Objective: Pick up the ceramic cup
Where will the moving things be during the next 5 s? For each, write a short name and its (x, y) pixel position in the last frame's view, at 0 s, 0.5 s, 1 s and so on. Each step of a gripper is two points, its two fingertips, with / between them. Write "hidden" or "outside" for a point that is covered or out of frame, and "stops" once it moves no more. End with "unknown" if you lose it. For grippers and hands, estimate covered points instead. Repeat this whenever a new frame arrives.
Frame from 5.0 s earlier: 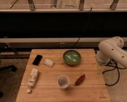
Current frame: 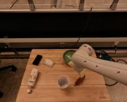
robot's right gripper: (80, 77)/(69, 65) (78, 78)/(66, 68) (77, 78)/(63, 70) (75, 79)/(61, 72) (75, 80)/(61, 74) (75, 81)/(61, 76) (75, 82)/(60, 77) (76, 82)/(61, 77) (79, 86)/(64, 80) (78, 88)/(63, 84) (72, 88)/(66, 86)

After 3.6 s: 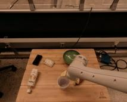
white cup: (64, 82) (64, 82) (64, 82) (64, 83) (64, 83) (64, 82) (64, 81) (64, 80) (64, 79) (64, 78) (64, 77)
robot's right gripper: (77, 83)/(62, 77) (79, 86)/(64, 81) (77, 88)/(63, 84) (72, 88)/(66, 86) (69, 86)/(68, 86) (69, 85)/(69, 84) (70, 84)/(69, 83) (70, 83)/(69, 83) (70, 82)/(69, 82) (70, 81)/(69, 81) (70, 81)/(69, 80)

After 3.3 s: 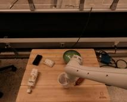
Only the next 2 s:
white cup: (64, 80) (64, 79) (64, 78) (64, 77) (64, 77)
robot's right gripper: (70, 83)/(69, 83) (70, 82)/(69, 82) (70, 81)/(69, 81) (70, 81)/(69, 81) (70, 80)/(69, 80)

